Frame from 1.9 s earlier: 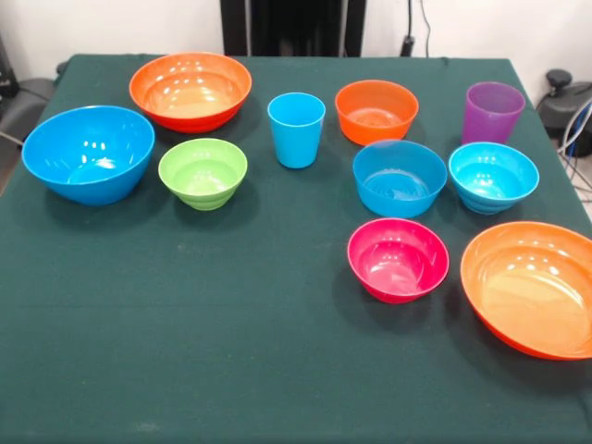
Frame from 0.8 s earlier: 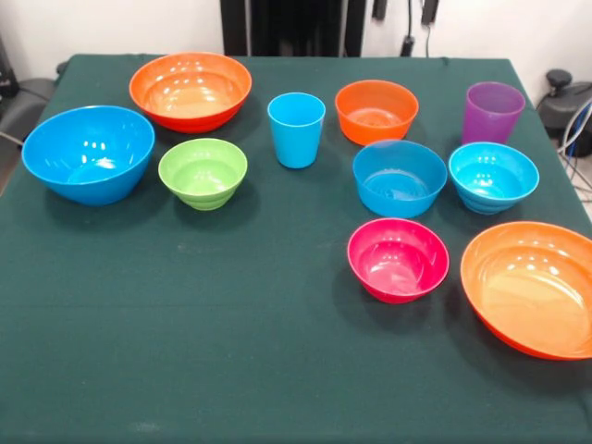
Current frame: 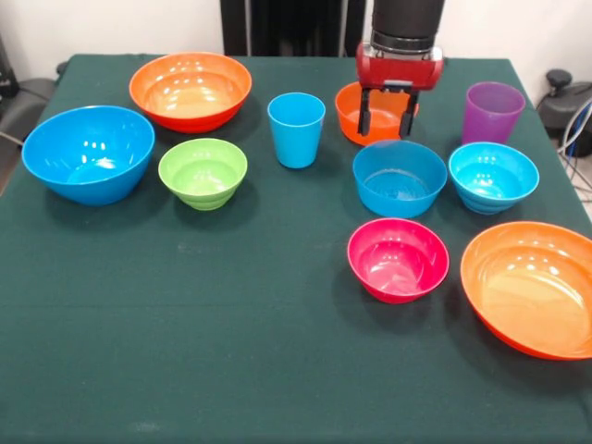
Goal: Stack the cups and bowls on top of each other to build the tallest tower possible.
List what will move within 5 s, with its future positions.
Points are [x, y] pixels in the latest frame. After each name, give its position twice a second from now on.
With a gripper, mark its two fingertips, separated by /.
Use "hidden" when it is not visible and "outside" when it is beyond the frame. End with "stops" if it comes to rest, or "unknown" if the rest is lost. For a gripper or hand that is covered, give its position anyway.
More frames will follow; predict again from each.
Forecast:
translucent blue bowl: [400, 179] [400, 179] [400, 179] [400, 179] [400, 179] [400, 179] [401, 191] [403, 203] [404, 207] stops
pink bowl: [398, 260] [398, 260] [398, 260] [398, 260] [398, 260] [398, 260] [398, 261] [397, 270] [397, 275] [397, 282] [397, 285]
gripper: [403, 136]/[373, 134] [409, 121]/[377, 119] [416, 94]/[381, 92] [414, 99]/[380, 97] [408, 112]/[376, 110] [401, 126]/[370, 124] [398, 144]/[369, 142] [405, 172]/[374, 171] [399, 174]/[368, 173] [402, 172]/[370, 171] [408, 153]/[374, 152]

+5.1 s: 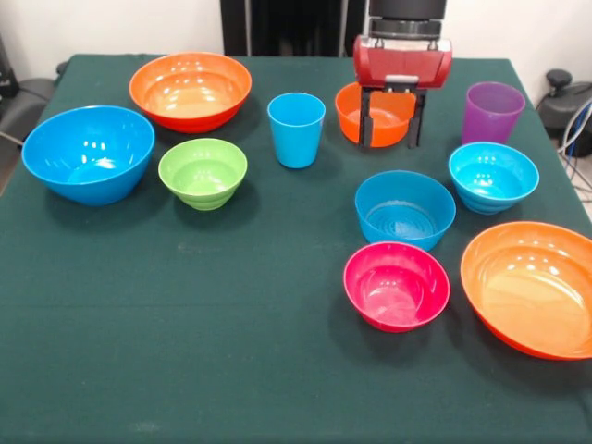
gripper: [411, 147]/[376, 145] [416, 134]/[380, 133] [411, 140]/[376, 139] [411, 144]/[377, 142] [412, 148]/[377, 146] [411, 163]/[374, 161] [396, 187]/[357, 184] [396, 202]/[358, 200] [399, 208]/[363, 207] [396, 218]/[362, 217] [395, 220]/[362, 220]

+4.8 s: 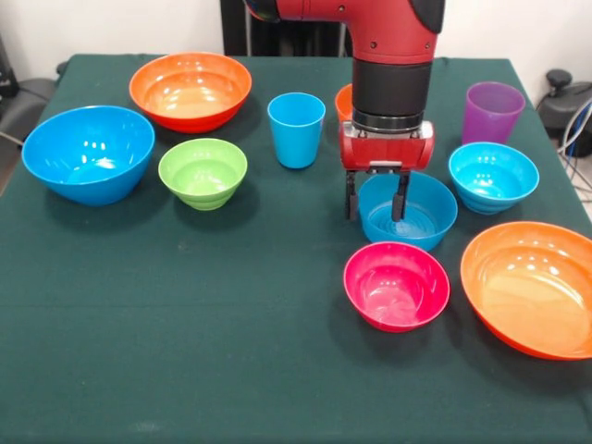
gripper: [395, 220]/[361, 219] [395, 220]/[362, 220] [396, 223]/[362, 222] [396, 228]/[363, 228] [399, 234]/[365, 234] [403, 238]/[369, 238] [403, 239]/[369, 239] [406, 238]/[372, 239] stops

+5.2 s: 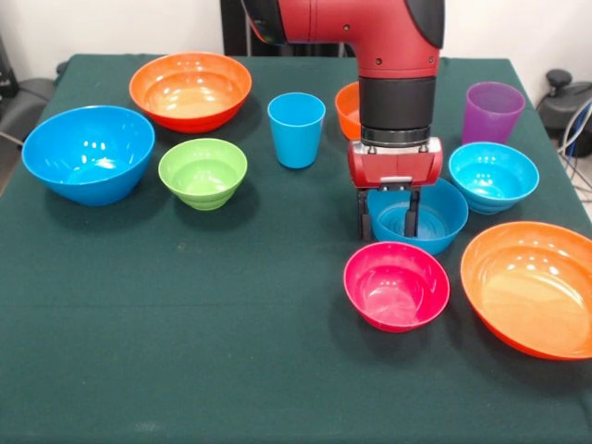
translucent blue bowl: [417, 216] [435, 224] [442, 228] [442, 227] [444, 224] [447, 216] [443, 198] [439, 189] [440, 186] [437, 180] [438, 178]
wide orange bowl: [536, 290] [537, 291] [543, 299] stops
gripper: [408, 238]/[375, 239] [393, 239]/[393, 239] [397, 239]/[397, 239] [398, 239]/[398, 239] [402, 234]/[402, 234] [404, 223]/[404, 223] [396, 203]/[396, 203] [398, 199]/[398, 199] [398, 194]/[398, 194] [395, 189]/[395, 189] [395, 186]/[395, 186]

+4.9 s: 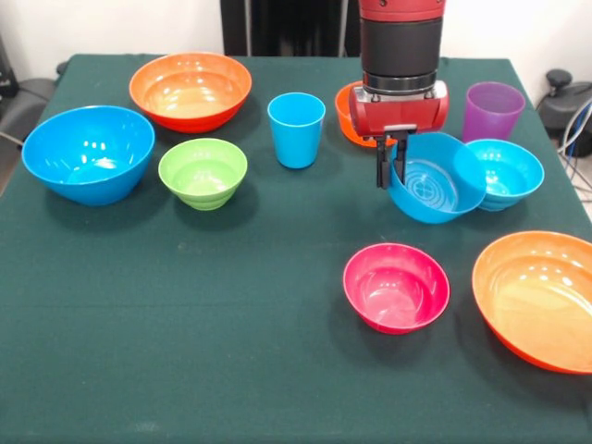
translucent blue bowl: [437, 178] [442, 179] [450, 178] [459, 175] [463, 171] [461, 177] [463, 189] [462, 197] [459, 213] [457, 219] [453, 226]
pink bowl: [396, 288] [396, 288] [396, 288] [396, 288] [396, 288] [396, 288] [396, 288] [396, 288] [396, 288] [400, 287] [409, 282]
gripper: [395, 186]/[395, 186] [401, 188]/[401, 188] [409, 190]/[409, 190] [416, 186]/[416, 186] [419, 183]/[419, 183] [415, 188]/[415, 188] [414, 201]/[414, 201] [413, 207]/[413, 207] [411, 226]/[411, 226] [410, 231]/[410, 231] [408, 236]/[408, 236]

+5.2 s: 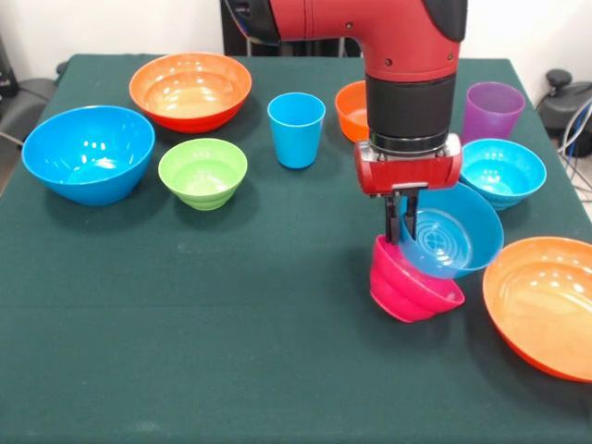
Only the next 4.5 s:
translucent blue bowl: [451, 229] [455, 222] [456, 198] [456, 178] [457, 177] [447, 192] [433, 208] [425, 216] [425, 222] [426, 236]
pink bowl: [413, 280] [393, 286] [383, 293] stops
gripper: [405, 242]/[405, 242] [407, 240]/[407, 240] [404, 208]/[404, 208] [401, 186]/[401, 186] [402, 187]/[402, 187] [395, 203]/[395, 203] [377, 221]/[377, 221] [373, 226]/[373, 226] [373, 230]/[373, 230] [374, 249]/[374, 249]

